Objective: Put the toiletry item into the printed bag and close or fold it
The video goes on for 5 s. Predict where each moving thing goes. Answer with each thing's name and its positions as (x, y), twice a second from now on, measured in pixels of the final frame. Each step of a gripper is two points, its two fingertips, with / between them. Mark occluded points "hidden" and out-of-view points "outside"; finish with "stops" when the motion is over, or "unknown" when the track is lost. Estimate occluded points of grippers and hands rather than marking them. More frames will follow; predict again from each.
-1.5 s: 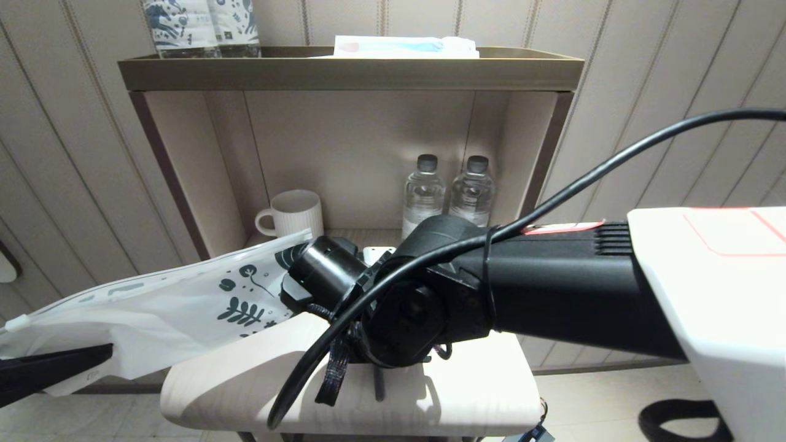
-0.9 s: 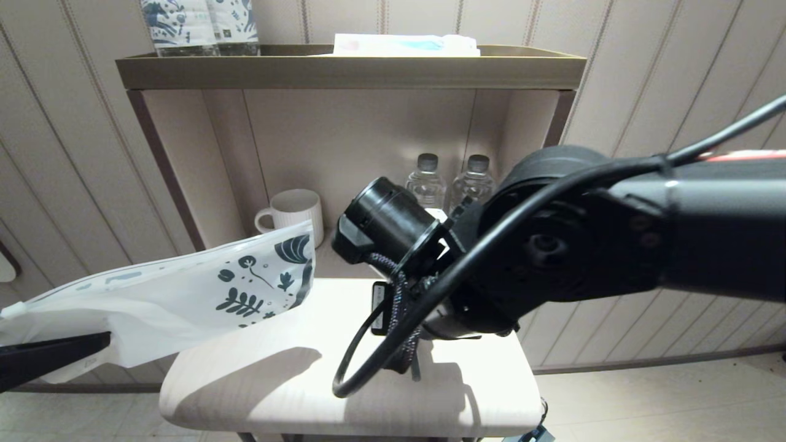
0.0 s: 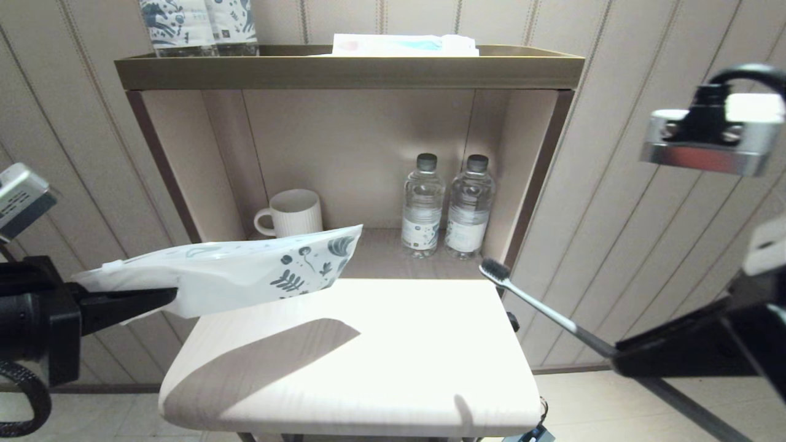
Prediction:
white leaf-printed zip bag: (224, 277) (278, 294) (332, 310) (372, 323) (381, 331) (383, 338) (386, 338) (387, 340) (389, 345) (390, 350) (390, 357)
grey and white toothbrush: (618, 355) (571, 373) (525, 391) (484, 396) (454, 375) (459, 369) (460, 371) (447, 368) (432, 362) (418, 358) (417, 355)
robot's left gripper: (173, 288)/(174, 289) (270, 290)/(271, 291) (309, 286)/(310, 287) (321, 302)/(321, 304) (326, 311)/(326, 313) (328, 314)/(328, 315) (329, 314)/(330, 316) (330, 315)/(330, 316) (335, 321)/(335, 323) (338, 329)/(339, 331) (342, 338)/(342, 340)
robot's right gripper: (615, 366)/(619, 361) (655, 426)/(654, 417) (545, 436)/(547, 427) (506, 423)/(508, 416) (465, 392)/(468, 386) (471, 382)/(474, 376) (474, 388)/(477, 383) (460, 382)/(463, 377) (434, 368)/(438, 364) (429, 370)/(432, 365) (425, 364)/(428, 360)

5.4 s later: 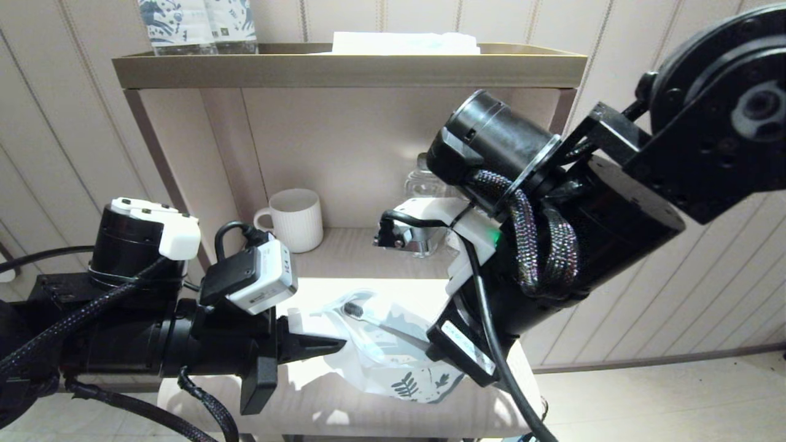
white leaf-printed zip bag: (383, 349) (398, 379) (404, 389) (409, 398) (413, 404) (417, 404) (428, 390) (440, 378) (445, 381) (447, 388) (449, 389)
grey and white toothbrush: (418, 344) (433, 355) (434, 368) (435, 380) (434, 387) (432, 393) (429, 380) (428, 364) (433, 368) (442, 378) (448, 381)
robot's left gripper: (342, 338)/(342, 340) (349, 358)/(350, 361) (352, 374)/(352, 376) (352, 381)/(352, 383) (353, 381)/(353, 384) (358, 377)/(358, 379) (366, 363)/(366, 365) (370, 345)/(371, 347) stops
robot's right gripper: (431, 353)/(434, 349) (449, 364)/(451, 358) (456, 381)/(456, 375) (450, 391)/(449, 384) (433, 397)/(433, 389) (432, 404)/(432, 397) (429, 396)/(430, 390) (424, 366)/(426, 361) (423, 369)/(424, 366) (444, 354)/(445, 350) (468, 351)/(469, 348)

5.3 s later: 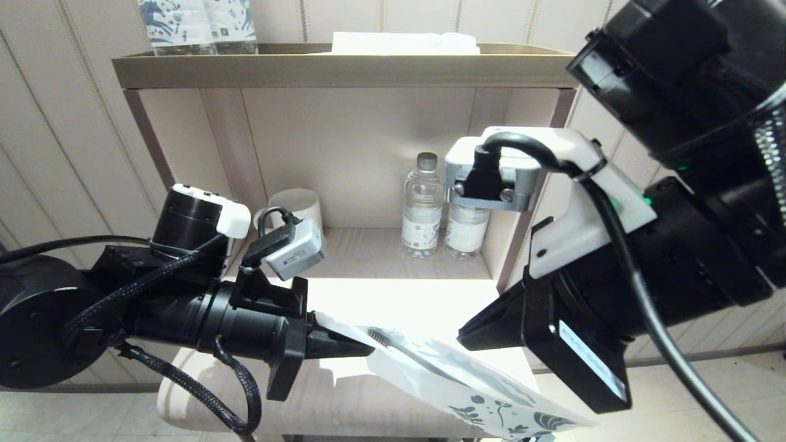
white leaf-printed zip bag: (450, 382) (450, 351) (453, 357) (457, 371) (461, 385) (462, 388) (462, 388) (462, 381) (459, 381) (458, 378) (454, 372)
grey and white toothbrush: (448, 374) (448, 342) hidden hidden hidden hidden hidden hidden hidden hidden hidden
robot's left gripper: (371, 342)/(372, 343) (373, 319)/(373, 320) (377, 330)/(378, 331) (383, 341)/(383, 343) (382, 351)/(383, 353) stops
robot's right gripper: (462, 342)/(463, 338) (437, 314)/(439, 312) (382, 346)/(410, 290) (354, 368)/(385, 284) (357, 359)/(385, 273) (349, 364)/(378, 274) (350, 365)/(376, 283) (360, 324)/(362, 318) (366, 327)/(368, 321) (405, 332)/(406, 326) (473, 337)/(474, 332)

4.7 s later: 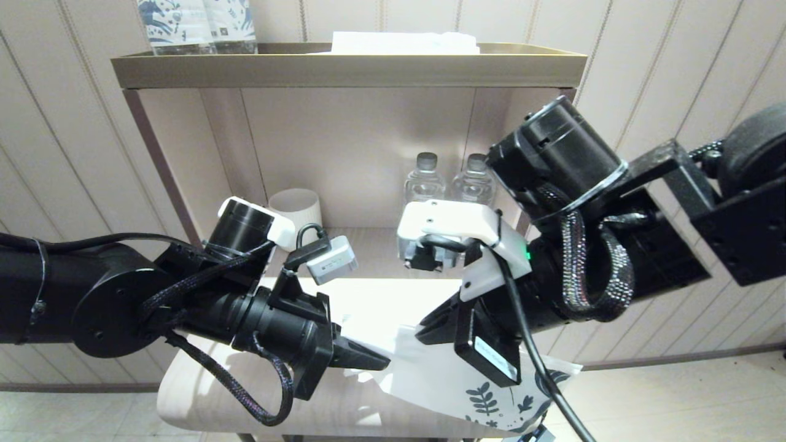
white leaf-printed zip bag: (458, 377) (452, 370) (454, 373) (453, 372) (452, 370) (446, 370) (430, 351) (405, 317) (381, 284) (378, 302) (378, 302)
robot's left gripper: (382, 356)/(383, 357) (382, 355)/(382, 357) (382, 355)/(382, 356) (382, 356)/(382, 357) (382, 356)/(382, 357) (379, 353)/(380, 354) (370, 333)/(370, 334) (350, 286)/(350, 286) (337, 269)/(351, 281) (290, 230)/(315, 244) (233, 288)/(234, 289)
robot's right gripper: (424, 334)/(425, 329) (500, 343)/(501, 337) (551, 358)/(552, 353) (562, 361)/(563, 356) (552, 358)/(554, 348) (524, 351)/(535, 299) (545, 321)/(557, 282) (582, 336)/(582, 333) (590, 350)/(591, 347) (601, 361)/(602, 358) (646, 375)/(647, 372)

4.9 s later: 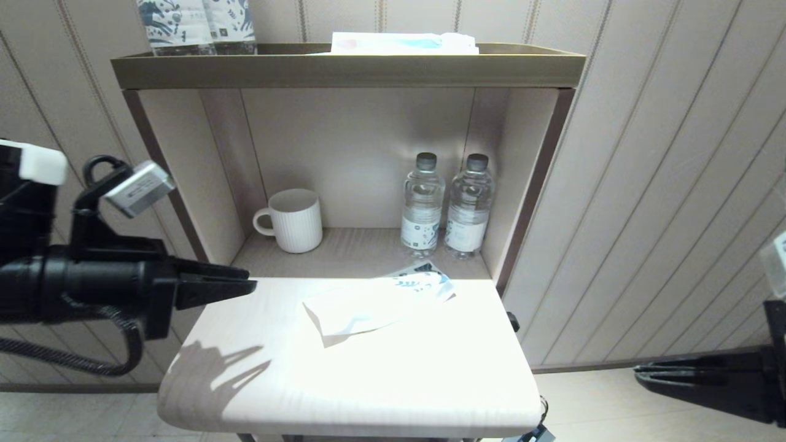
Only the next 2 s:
robot's left gripper: (246, 276)/(253, 283) (11, 389)/(13, 391) outside outside outside
robot's right gripper: (635, 373)/(635, 370) (770, 406)/(772, 404) outside outside outside

